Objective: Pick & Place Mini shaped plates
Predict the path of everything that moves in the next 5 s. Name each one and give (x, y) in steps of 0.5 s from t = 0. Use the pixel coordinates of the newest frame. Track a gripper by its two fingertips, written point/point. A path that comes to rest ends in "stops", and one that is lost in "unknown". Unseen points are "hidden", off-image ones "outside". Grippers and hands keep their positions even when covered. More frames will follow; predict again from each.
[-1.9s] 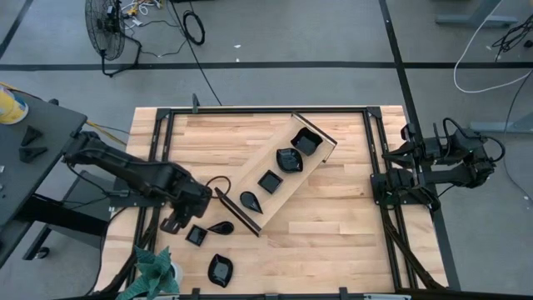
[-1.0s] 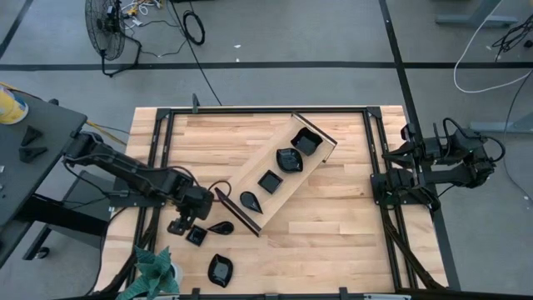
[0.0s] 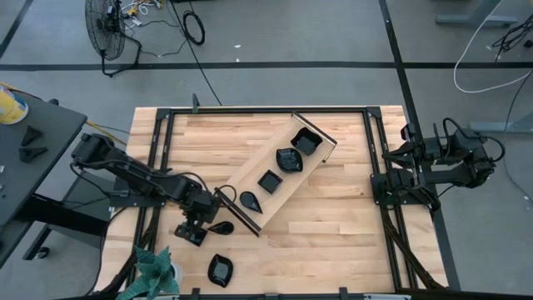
black square mini plate: (197, 235) (197, 235) (197, 235) (196, 237) (196, 239) (196, 240) (193, 242) (191, 242) (206, 223) (221, 205) (236, 187)
robot's left gripper: (204, 220)/(196, 233) (203, 220)/(195, 234) (202, 222)/(194, 235) (201, 224)/(193, 237) (197, 231)/(193, 238) (196, 233)/(194, 235) (194, 235)/(194, 236) (191, 235)/(191, 235) (185, 224)/(185, 224) (199, 204)/(199, 204) (230, 181)/(230, 181)

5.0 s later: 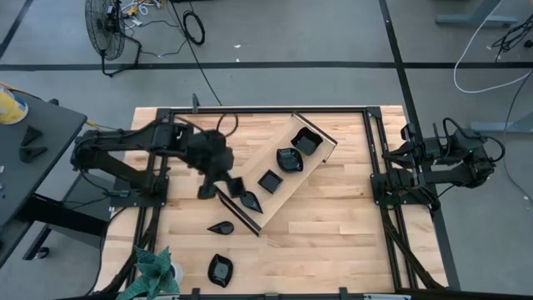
black square mini plate: (236, 187) (248, 182) (260, 178) (269, 176) (268, 180) stops
robot's left gripper: (230, 181)/(230, 181) (253, 153)/(253, 154) (258, 161)/(258, 161) (259, 177)/(260, 178) (261, 179)/(261, 179) (264, 177)/(264, 177) (264, 177)/(265, 177) (264, 178)/(264, 179) (263, 178)/(265, 179) (261, 177)/(263, 180) (254, 179)/(255, 183)

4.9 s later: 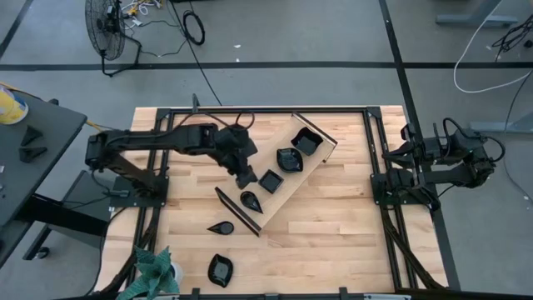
robot's left gripper: (257, 178)/(258, 181) (234, 187)/(234, 192) (216, 196)/(214, 202) (211, 206)/(207, 217) (208, 220)/(202, 232) (215, 229)/(211, 241) (217, 233)/(213, 245) (207, 224)/(205, 235) (208, 218)/(207, 229) stops

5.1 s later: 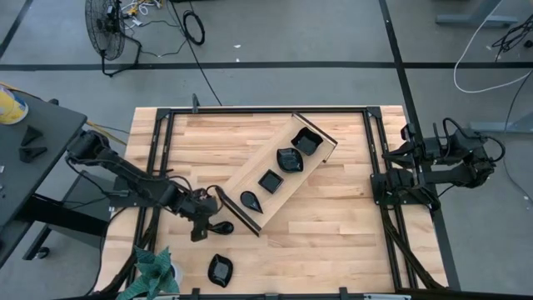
black teardrop mini plate: (222, 228) (222, 228) (222, 228) (221, 229) (220, 230) (219, 232) (220, 239) (227, 236) (243, 212) (248, 185) (248, 174)
robot's left gripper: (213, 218)/(213, 228) (212, 219)/(212, 229) (215, 217)/(216, 227) (217, 220)/(218, 229) (217, 225)/(217, 228) (215, 230)/(215, 230) (216, 235)/(216, 236) (221, 236)/(221, 236) (240, 206)/(240, 206) (244, 194)/(244, 195) (244, 177)/(244, 177)

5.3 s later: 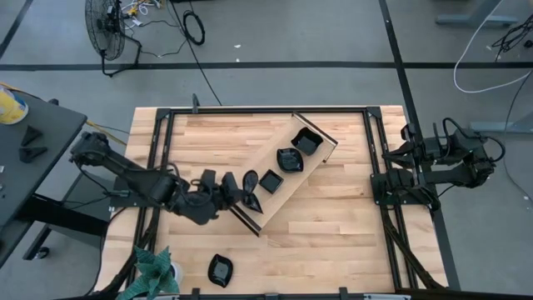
black teardrop mini plate: (250, 183) (250, 194) (249, 200) (247, 198) (248, 199) stops
robot's left gripper: (248, 192)/(248, 192) (252, 210)/(252, 210) (247, 211)/(247, 211) (244, 206)/(244, 206) (244, 206)/(245, 206) (244, 207)/(247, 205) (248, 206)/(251, 204) (252, 211)/(255, 211) (243, 240)/(244, 246) (231, 254)/(227, 261) (228, 249)/(224, 256)

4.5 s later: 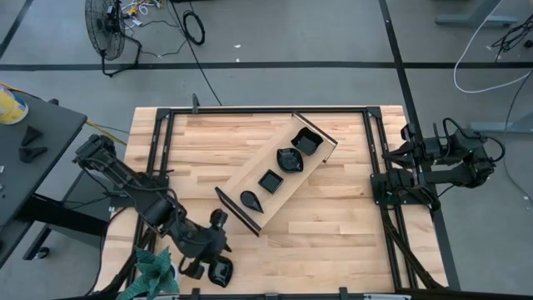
black leaf-shaped mini plate: (220, 270) (220, 270) (220, 270) (220, 270) (220, 270) (220, 270) (219, 273) (220, 271) (221, 268) (232, 252) (249, 222)
robot's left gripper: (231, 254)/(227, 261) (228, 249)/(224, 256) (230, 254)/(225, 262) (230, 255)/(222, 269) (231, 253)/(224, 266) (226, 258)/(220, 268) (224, 261)/(222, 265) (223, 263)/(223, 263) (222, 261)/(222, 261) (231, 242)/(231, 242) (247, 202)/(247, 202)

